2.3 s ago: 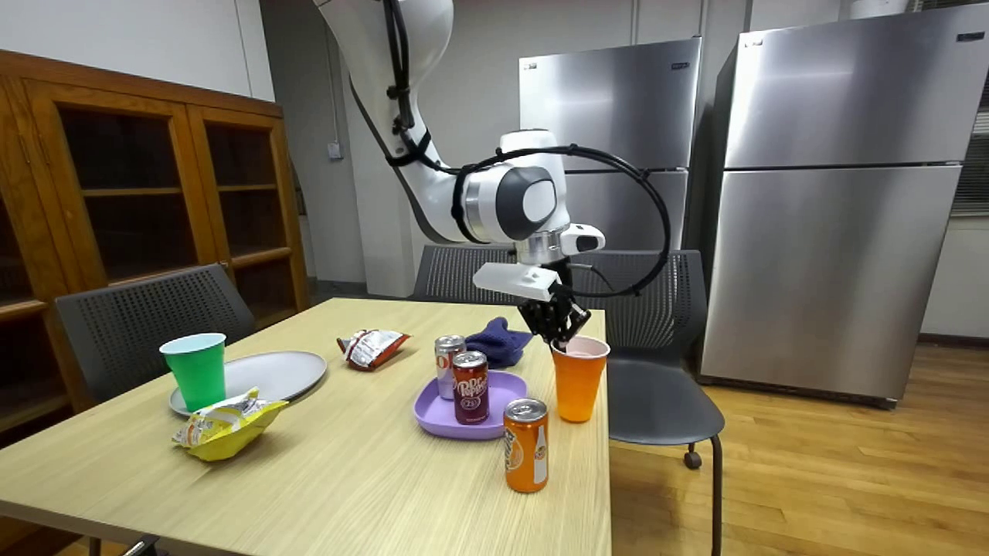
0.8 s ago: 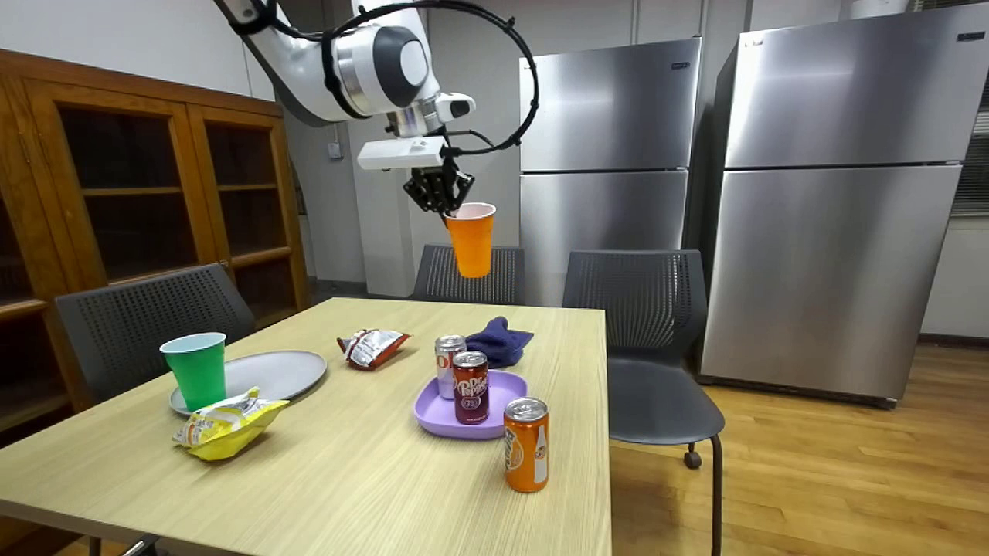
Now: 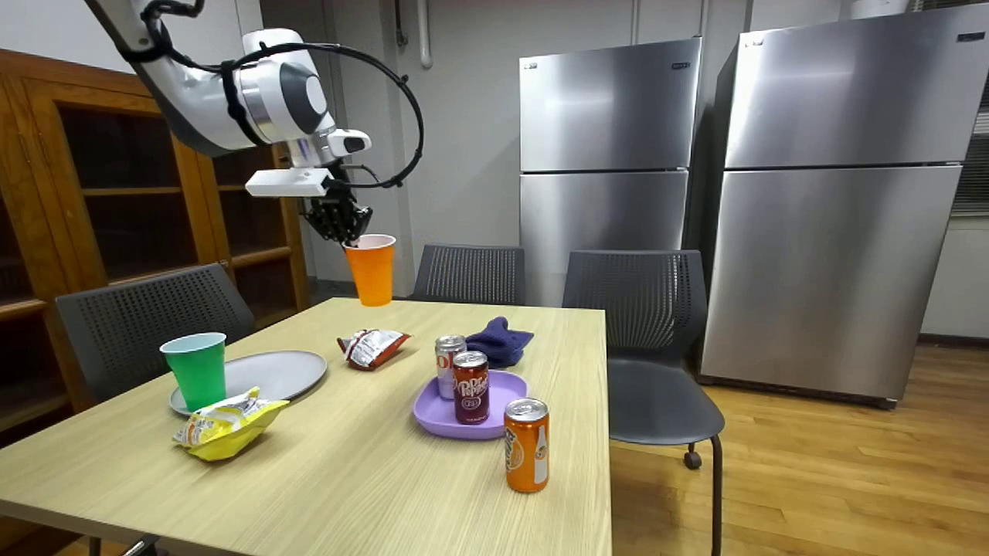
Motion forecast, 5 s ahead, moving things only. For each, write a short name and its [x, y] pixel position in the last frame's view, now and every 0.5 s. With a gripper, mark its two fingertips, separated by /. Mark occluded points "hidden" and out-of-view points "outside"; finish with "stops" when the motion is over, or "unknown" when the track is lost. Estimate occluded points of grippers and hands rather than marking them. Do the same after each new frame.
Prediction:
orange plastic cup: [371, 269] [330, 292] [310, 303] [291, 314] [280, 323] [291, 328] [303, 333] [309, 338] [302, 344] [293, 350] [292, 351]
gripper: [356, 256]/[354, 256] [316, 280]/[313, 280] [280, 286]/[278, 286] [263, 301]/[261, 301] [264, 308]/[262, 308] [265, 305]/[263, 305] [285, 315]/[283, 315] [295, 324]/[293, 324] [286, 330]/[284, 330] [282, 335]/[273, 334] [294, 311]/[262, 311]

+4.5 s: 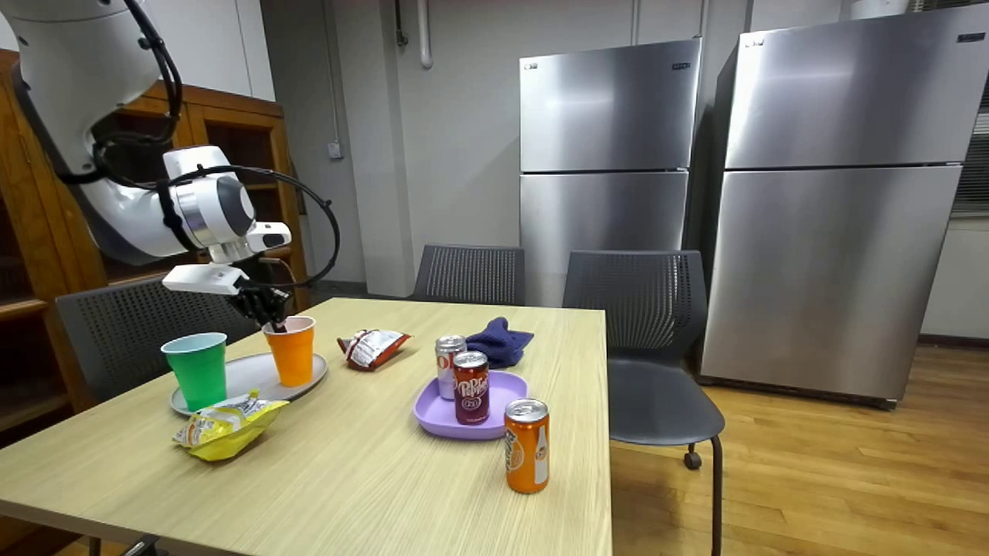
gripper: [283, 335]/[272, 334] [295, 309]/[262, 308] [321, 279]/[280, 281] [347, 269]/[306, 271] [343, 273]/[302, 275] [350, 274]/[309, 276] [385, 268]/[345, 270] [405, 262]/[366, 265] [431, 259]/[391, 262] [444, 264]/[400, 265] [455, 278]/[404, 280]

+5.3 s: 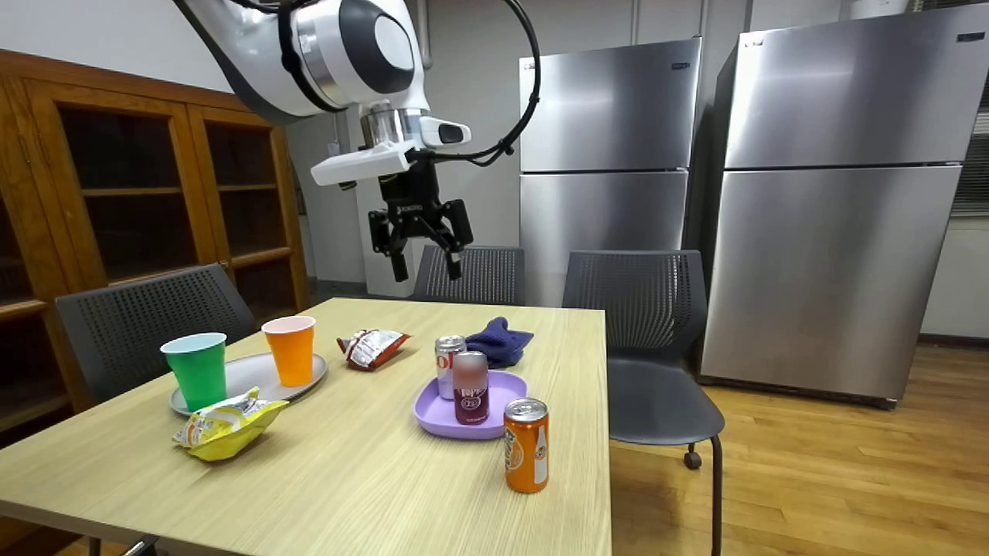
gripper: [456, 278]/[405, 281] [456, 279]/[404, 281] [474, 280]/[421, 283] [530, 299]/[471, 299] [549, 349]/[487, 344] [552, 379]/[493, 370] [549, 401]/[495, 385] [547, 421]/[495, 402] [549, 432]/[498, 411] [549, 431]/[508, 412] [547, 423]/[515, 408]

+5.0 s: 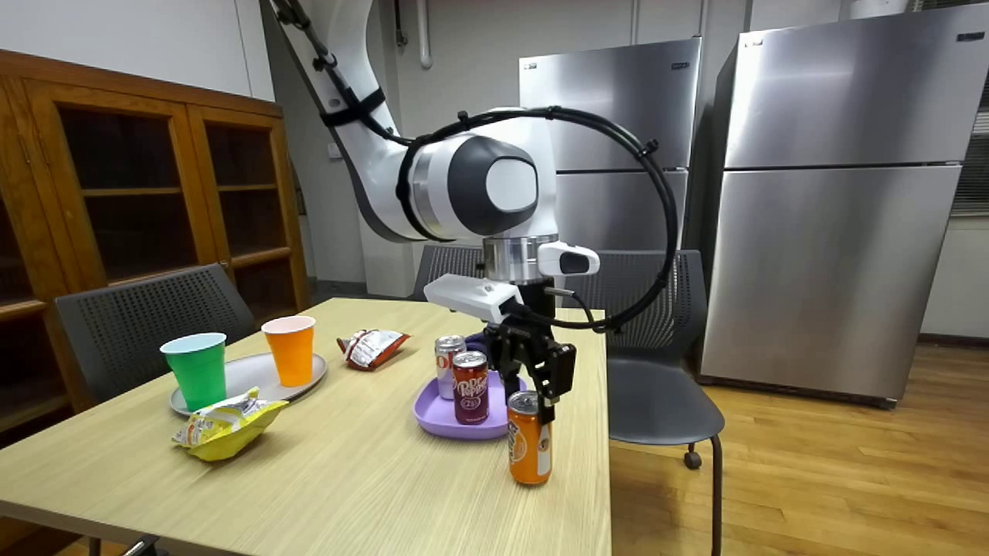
orange soda can: [530, 437] [538, 389] [527, 361] [517, 362] [515, 353] [504, 357] [498, 368] stops
gripper: [547, 423]/[515, 408] [556, 373]/[524, 361] [543, 346]/[516, 335] [529, 353]/[506, 341] [527, 342]/[506, 330] [516, 347]/[496, 334] [507, 356]/[489, 344] [509, 359]/[489, 344] [519, 328]/[491, 311] [516, 286]/[473, 277] [486, 278]/[435, 270]

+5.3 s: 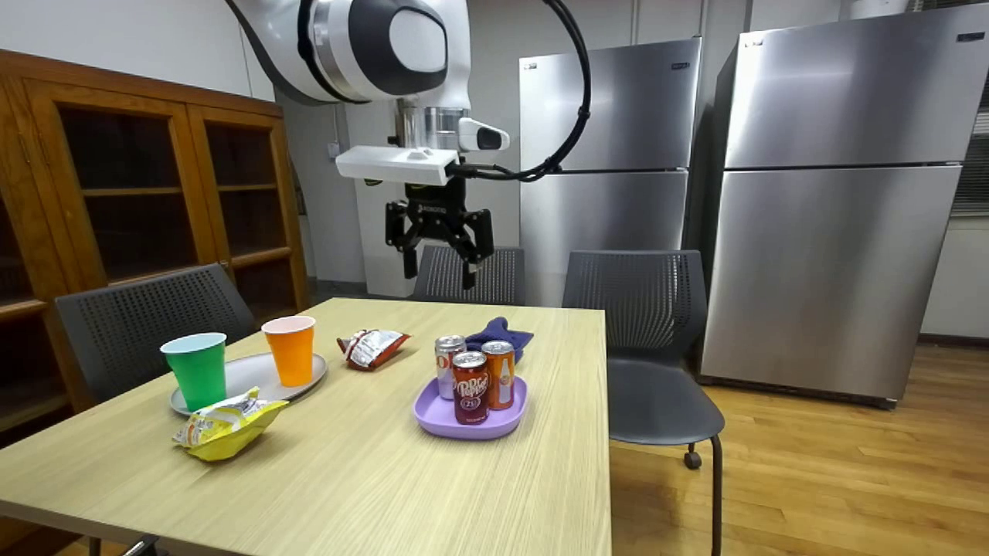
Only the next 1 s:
gripper: [470, 287]/[414, 278] [443, 299]/[381, 290] [433, 299]/[369, 290]

